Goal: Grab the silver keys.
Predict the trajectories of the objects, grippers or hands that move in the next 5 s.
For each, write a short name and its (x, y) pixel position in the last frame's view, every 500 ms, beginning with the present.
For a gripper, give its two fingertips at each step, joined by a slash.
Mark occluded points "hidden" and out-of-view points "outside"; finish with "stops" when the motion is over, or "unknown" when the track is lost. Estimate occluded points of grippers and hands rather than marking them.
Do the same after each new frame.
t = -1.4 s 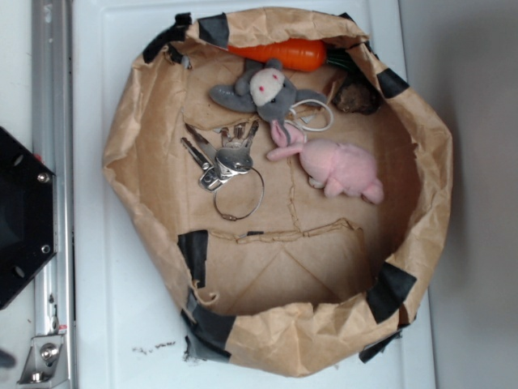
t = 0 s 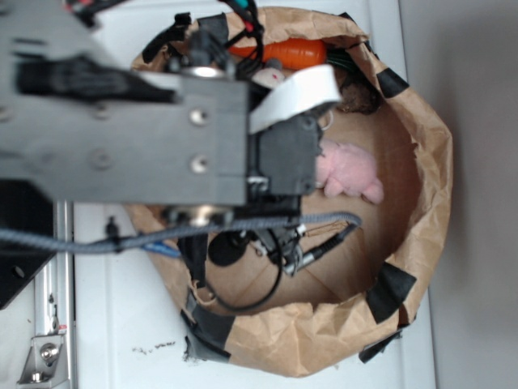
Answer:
black robot gripper: (231, 113)/(228, 203) (234, 112)/(232, 200) (263, 126)/(253, 207) (263, 161)/(255, 237) (268, 165)/(257, 237) (261, 165)/(246, 233) (253, 166)/(235, 229) (268, 174)/(252, 237) (273, 177)/(258, 240) (274, 178)/(259, 241) (271, 178)/(251, 240)

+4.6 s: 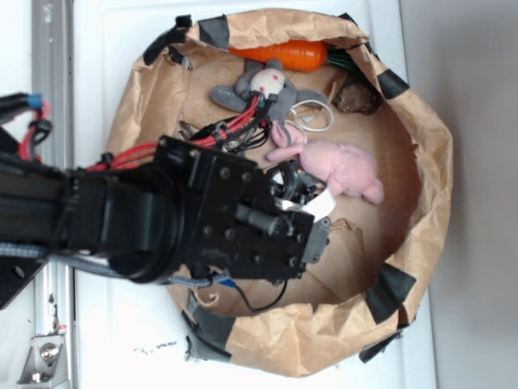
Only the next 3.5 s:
black robot gripper: (274, 178)/(259, 241) (271, 178)/(249, 240) (236, 148)/(220, 209) (234, 141)/(224, 197) (231, 152)/(226, 180) (240, 157)/(237, 173) (271, 154)/(270, 174) (267, 148)/(266, 168)

